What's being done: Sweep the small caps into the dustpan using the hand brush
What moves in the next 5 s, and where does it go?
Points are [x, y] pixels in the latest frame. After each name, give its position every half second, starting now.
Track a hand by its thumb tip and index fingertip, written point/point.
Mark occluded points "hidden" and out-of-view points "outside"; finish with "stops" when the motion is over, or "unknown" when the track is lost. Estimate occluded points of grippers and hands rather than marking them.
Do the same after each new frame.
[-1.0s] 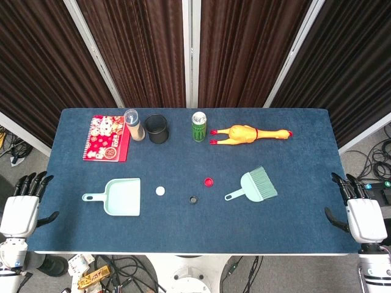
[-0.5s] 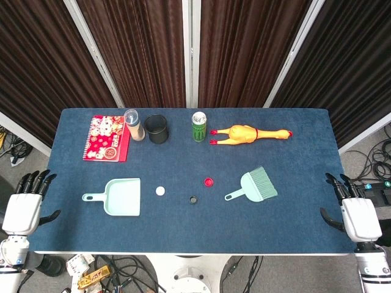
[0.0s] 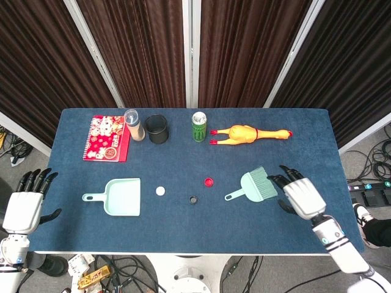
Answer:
mint green dustpan: [116, 197] [116, 197] [116, 197] [116, 197] [116, 197] [116, 197] [116, 197] [116, 197] [116, 197] [120, 197] [125, 195]
mint green hand brush: [254, 185] [254, 185] [254, 185] [254, 185] [256, 184] [263, 175] [263, 164] [259, 169] [256, 172] [245, 179] [222, 184]
left robot hand: [61, 209]/[57, 173] [62, 210]/[58, 174] [63, 211]/[59, 175] [63, 211]/[59, 175] [69, 207]/[67, 172] [95, 199]/[97, 170] [102, 203]/[109, 180] [96, 206]/[103, 185] [96, 206]/[102, 186] [99, 206]/[106, 186] [105, 204]/[111, 183]
right robot hand: [279, 201]/[268, 177] [250, 199]/[238, 182] [237, 197]/[228, 185] [232, 198]/[224, 187] [235, 196]/[227, 184] [247, 184]/[239, 170] [250, 172]/[244, 157] [246, 175]/[241, 160] [244, 178]/[238, 164] [232, 183]/[227, 169] [208, 189]/[202, 176]

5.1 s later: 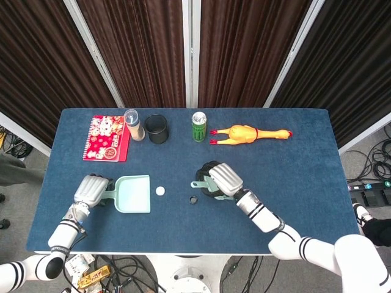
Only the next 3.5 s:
mint green dustpan: [126, 194] [139, 194] [155, 196] [164, 194] [173, 194] [177, 192] stops
mint green hand brush: [216, 186] [202, 189] [197, 191] [192, 192] [184, 193] [186, 188] [212, 182] [238, 179]
white bottle cap: [160, 191] [166, 191] [177, 193] hidden hidden hidden [177, 201] [177, 201]
left robot hand: [106, 203]/[112, 183] [119, 201]/[126, 181] [136, 201]/[144, 182] [145, 199]/[153, 180] [154, 198]/[163, 181] [157, 196]/[167, 178] [155, 195]/[165, 171] [151, 195]/[162, 163]
right robot hand: [202, 190]/[197, 177] [188, 194]/[182, 181] [183, 194]/[178, 182] [178, 195]/[174, 184] [173, 195]/[170, 183] [175, 192]/[173, 180] [200, 189]/[196, 176] [225, 190]/[217, 175]

